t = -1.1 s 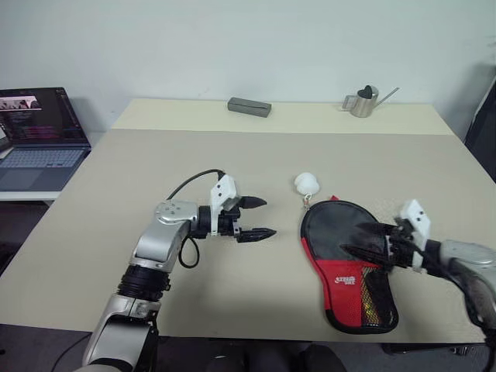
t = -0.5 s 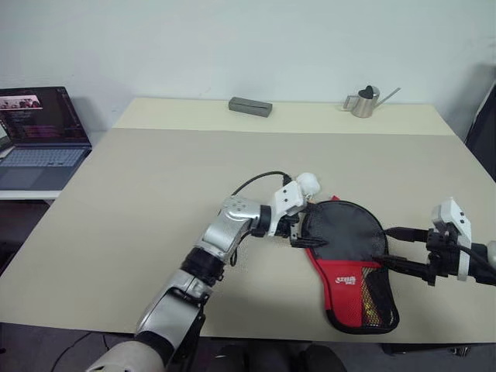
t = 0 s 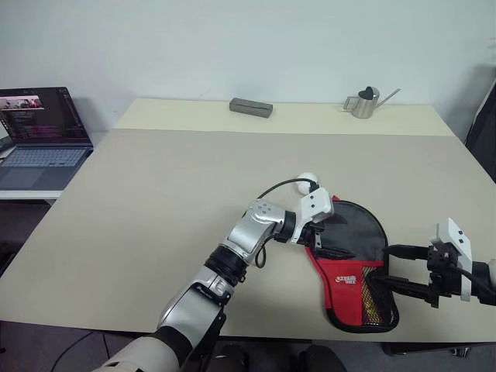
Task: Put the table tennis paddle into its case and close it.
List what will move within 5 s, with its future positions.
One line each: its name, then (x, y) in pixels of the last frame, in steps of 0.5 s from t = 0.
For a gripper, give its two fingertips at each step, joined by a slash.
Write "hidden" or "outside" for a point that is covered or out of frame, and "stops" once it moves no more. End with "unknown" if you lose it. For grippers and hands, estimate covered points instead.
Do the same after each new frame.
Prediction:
white plush zipper charm: (307, 184) (307, 184) (307, 184) (307, 184) (307, 184) (307, 181) (311, 176) (327, 172) (339, 171) (369, 178) (404, 203)
left gripper: (355, 256)/(347, 222) (371, 279)/(359, 250) (367, 280)/(358, 247) stops
right gripper: (371, 277)/(383, 250) (374, 277)/(388, 249) (365, 252)/(380, 228) (325, 181)/(344, 168) (292, 178)/(313, 167) (294, 185)/(310, 172) (304, 182)/(313, 171) (319, 178)/(329, 167) (330, 177)/(339, 167) (359, 181)/(367, 171) (392, 205)/(403, 194)

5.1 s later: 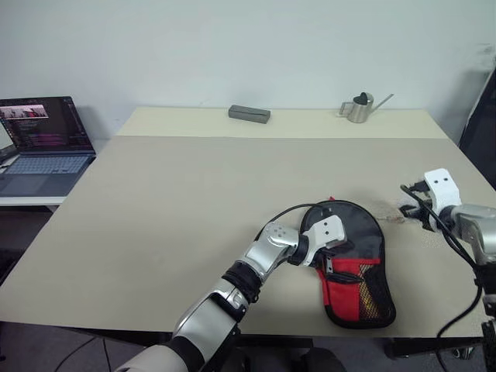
red and black paddle case: (347, 261) (349, 263) (353, 267) (354, 269) (355, 270) (355, 270) (355, 270) (355, 270) (355, 269) (354, 268) (351, 265)
white plush zipper charm: (411, 208) (415, 257) (420, 297) (422, 325) (423, 340) (420, 343) (412, 343) (401, 351) (390, 358) (383, 361) (379, 354)
left gripper: (364, 280)/(355, 246) (364, 282)/(356, 249) (364, 287)/(358, 252) (365, 289)/(358, 254) (365, 291)/(359, 255) (365, 290)/(359, 255) (364, 290)/(358, 254) (365, 289)/(358, 254) (365, 289)/(358, 253) (356, 281)/(349, 245) (304, 246)/(295, 213)
right gripper: (399, 209)/(410, 198) (405, 258)/(417, 248) (412, 303)/(422, 290) (420, 333)/(426, 317) (422, 349)/(428, 331) (413, 354)/(421, 332) (388, 354)/(404, 322) (379, 317)/(393, 286) (370, 281)/(383, 251) (359, 247)/(374, 221) (359, 212)/(374, 192)

